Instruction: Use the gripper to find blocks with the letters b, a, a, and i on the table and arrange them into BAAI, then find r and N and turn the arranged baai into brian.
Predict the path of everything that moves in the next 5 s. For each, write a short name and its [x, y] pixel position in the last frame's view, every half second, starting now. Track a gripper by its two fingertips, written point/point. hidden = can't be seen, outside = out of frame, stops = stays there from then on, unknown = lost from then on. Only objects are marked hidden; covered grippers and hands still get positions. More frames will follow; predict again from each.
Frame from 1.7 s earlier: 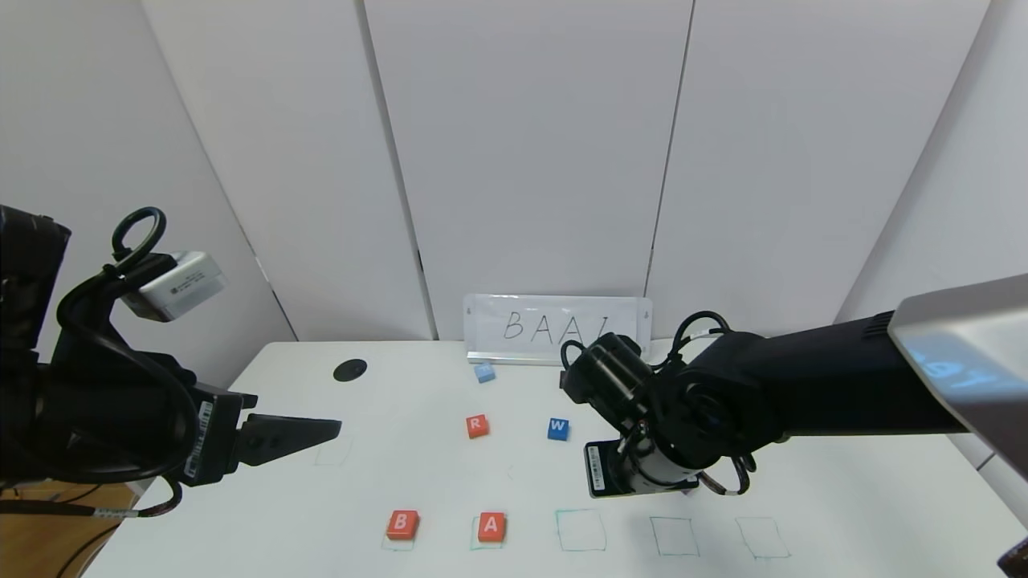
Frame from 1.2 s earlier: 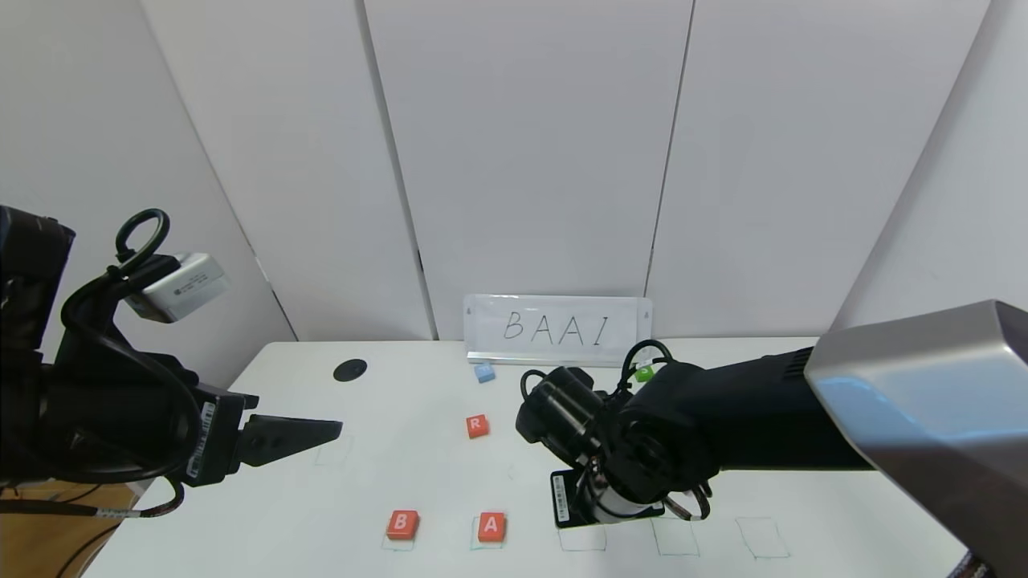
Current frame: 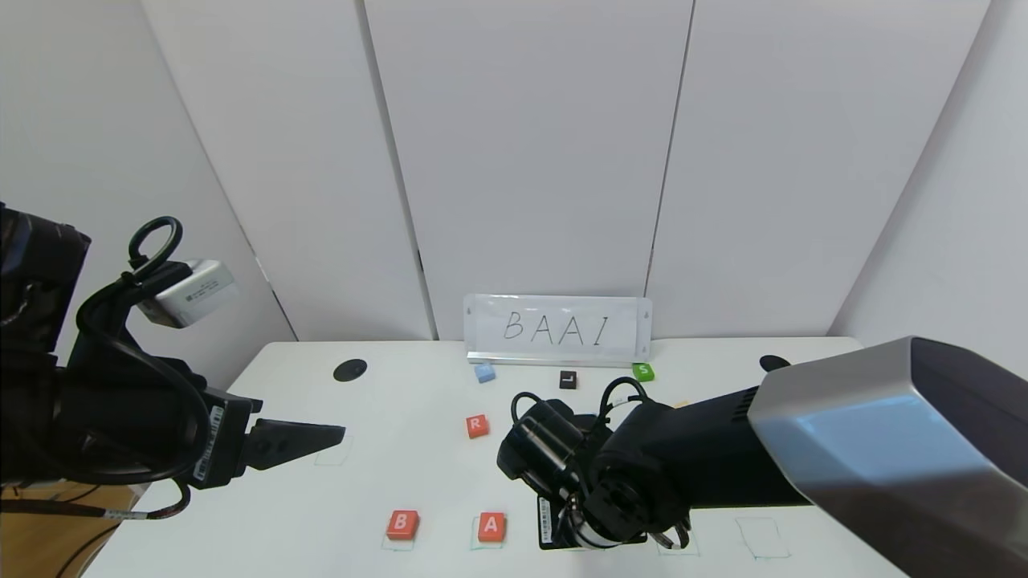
robot's right gripper: [570, 534]/[592, 533] [568, 540]/[590, 539] [574, 542]/[596, 541] [575, 544]/[597, 543] [573, 546]/[595, 545] [556, 542]/[611, 541] [556, 522]/[625, 517] [609, 519]/[679, 498] [663, 520]/[709, 474] [670, 515]/[713, 471] [672, 514]/[715, 471]

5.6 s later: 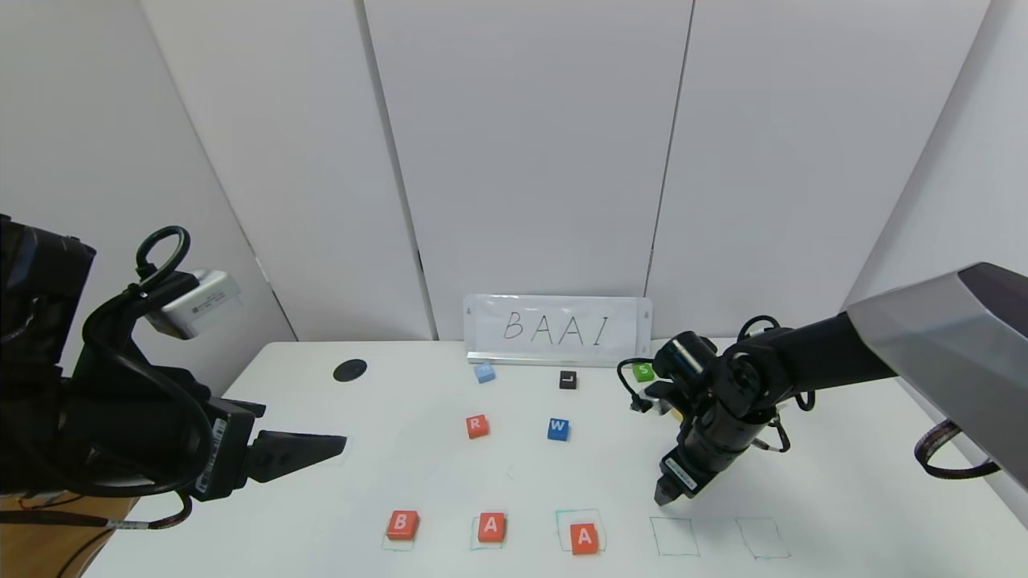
purple letter I block: hidden hidden hidden [680, 480] [679, 492] [678, 519] [682, 543] [681, 557] [676, 549] [675, 542] [678, 540]
robot's left gripper: [256, 418]/[337, 446] [256, 418]/[337, 446] [255, 419]/[335, 449] [255, 419]/[335, 449] [260, 426]/[338, 459] [261, 427]/[338, 461] [261, 430]/[338, 466] [260, 437]/[335, 480] stops
robot's right gripper: [663, 508]/[708, 468] [668, 506]/[701, 476] [679, 498]/[692, 486] [678, 497]/[691, 485] [681, 509]/[691, 493] [687, 557]/[689, 532] outside/[690, 559] outside/[683, 552] [690, 575]/[683, 549] [688, 566]/[682, 541] [691, 563]/[684, 538]

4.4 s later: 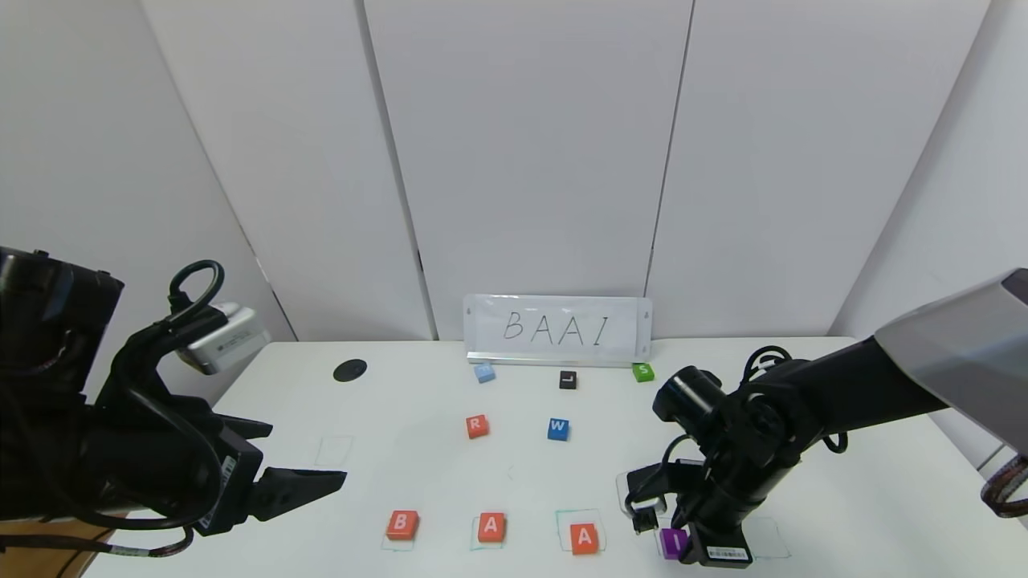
robot's left gripper: [262, 438]/[336, 482] [262, 438]/[335, 482] [261, 439]/[334, 485] [260, 439]/[333, 486] [260, 441]/[333, 488] [265, 444]/[337, 493] [265, 433]/[339, 478] [207, 419]/[294, 437] [63, 409]/[179, 422] outside outside
robot's right gripper: [688, 566]/[681, 541] [691, 563]/[685, 538] [692, 561]/[685, 536] [691, 562]/[684, 538] [691, 565]/[683, 533] [699, 575]/[682, 508] [674, 535]/[706, 474] [768, 436]/[848, 407] outside outside outside

